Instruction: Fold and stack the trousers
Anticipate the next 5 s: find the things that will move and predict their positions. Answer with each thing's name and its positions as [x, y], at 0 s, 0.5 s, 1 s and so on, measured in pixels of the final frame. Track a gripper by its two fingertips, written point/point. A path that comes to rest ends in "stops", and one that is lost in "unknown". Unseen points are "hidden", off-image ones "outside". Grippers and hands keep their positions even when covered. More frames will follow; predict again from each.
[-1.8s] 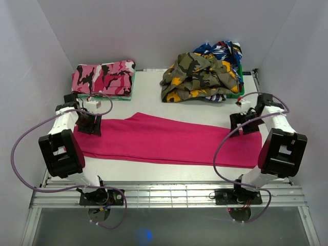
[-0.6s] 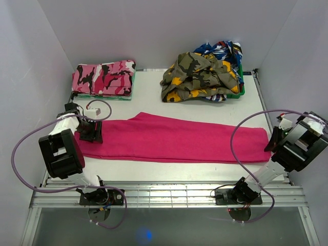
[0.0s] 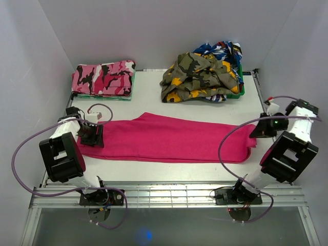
solid pink trousers: [166, 140] [158, 139] [149, 138] [144, 139] [141, 139] [141, 139] [141, 139] [143, 139] [143, 139] stops
robot's left gripper: [94, 145]/[104, 146] [95, 145]/[104, 145] [95, 145]/[105, 145] [95, 145]/[105, 145] [95, 146]/[105, 146] [95, 146]/[105, 146] [97, 139]/[108, 140] [125, 126]/[133, 129] [121, 132]/[128, 132] [134, 142]/[137, 141] [137, 144]/[140, 142]
robot's right gripper: [250, 136]/[251, 137] [200, 123]/[200, 123] [167, 127]/[167, 126] [150, 131]/[151, 131] [143, 136]/[143, 136] [138, 141]/[138, 141] [135, 138]/[144, 135] [183, 143]/[192, 142] [196, 139]/[205, 140] [194, 147]/[201, 148] [197, 147]/[203, 148]

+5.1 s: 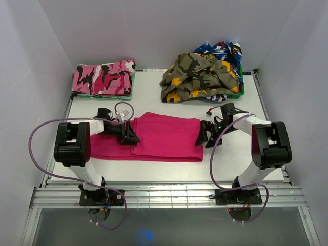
solid pink trousers: [146, 138] [147, 138] [147, 138] [147, 138] [153, 136] [170, 133] [175, 130] [169, 130] [163, 131] [160, 132] [158, 131]
robot's left gripper: [136, 143]/[140, 141] [138, 141]/[141, 140] [141, 148]/[143, 146] [141, 148]/[144, 146] [140, 147]/[145, 143] [98, 133]/[106, 131] [111, 141]/[117, 138] [122, 138]/[122, 138] [126, 137]/[126, 137] [128, 137]/[128, 137] [130, 138]/[130, 138]
robot's right gripper: [196, 145]/[206, 147] [195, 152]/[202, 156] [195, 154]/[202, 159] [196, 145]/[203, 149] [198, 137]/[198, 137] [224, 130]/[224, 130] [223, 119]/[223, 119] [198, 113]/[199, 113] [164, 117]/[164, 117] [143, 123]/[144, 123] [138, 123]/[138, 123]

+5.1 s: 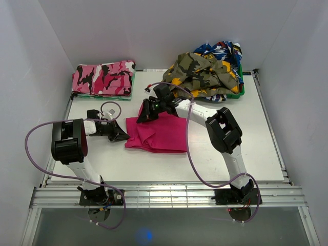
solid pink trousers: [158, 131] [157, 131] [155, 130] [152, 129] [152, 129] [153, 129] [153, 129] [153, 123] stops
robot's left gripper: [130, 138]/[130, 138] [128, 138]/[128, 138] [127, 138]/[128, 137] [103, 133]/[109, 131] [131, 135]/[133, 134] [133, 144]/[133, 142] [128, 121]/[130, 119] [130, 118]/[132, 116] [115, 115]/[124, 110] [117, 142]/[126, 135] [117, 141]/[125, 132]
robot's right gripper: [137, 122]/[137, 122] [131, 119]/[131, 119] [126, 124]/[129, 125] [137, 112]/[144, 112] [168, 141]/[172, 141] [171, 144]/[175, 147] [169, 109]/[174, 108] [166, 112]/[170, 113] [174, 103]/[181, 103] [182, 132]/[191, 136] [151, 124]/[156, 108]

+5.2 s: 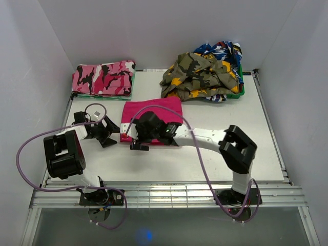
solid pink trousers: [153, 122] [153, 121] [153, 121] [153, 122] [152, 123] [152, 123] [151, 124] [150, 125] [150, 125] [148, 123] [146, 120]
robot's left gripper: [116, 142]/[123, 131] [115, 141]/[121, 131] [118, 141]/[124, 130] [126, 138]/[131, 128] [128, 140]/[131, 133] [128, 138]/[130, 133] [129, 138]/[129, 138] [128, 142]/[128, 141] [129, 142]/[129, 141] [127, 140]/[127, 139] [122, 134]/[123, 133]
robot's right gripper: [136, 144]/[137, 127] [134, 144]/[135, 132] [137, 134]/[137, 133] [135, 137]/[135, 136] [133, 136]/[133, 135] [132, 136]/[132, 135] [148, 128]/[158, 117] [180, 136]/[190, 142] [172, 139]/[178, 146] [174, 139]/[174, 139] [172, 131]/[173, 131]

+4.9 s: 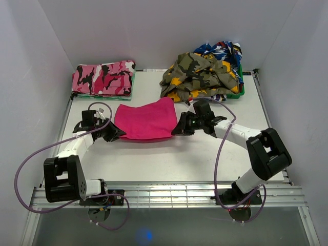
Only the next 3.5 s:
solid pink trousers: [147, 121] [143, 112] [133, 100] [120, 88] [107, 76] [103, 72] stops
robot's left gripper: [123, 135]/[124, 134] [119, 127]/[120, 126] [107, 93]/[109, 92] [83, 73]/[85, 72] [79, 82]/[80, 81] [79, 87]/[82, 85] [62, 87]/[74, 79] [60, 85]/[77, 81]
robot's right gripper: [173, 133]/[173, 133] [168, 127]/[169, 126] [157, 95]/[158, 95] [131, 77]/[132, 77] [122, 88]/[123, 87] [123, 88]/[128, 85] [129, 77]/[142, 69] [184, 84]/[198, 77]

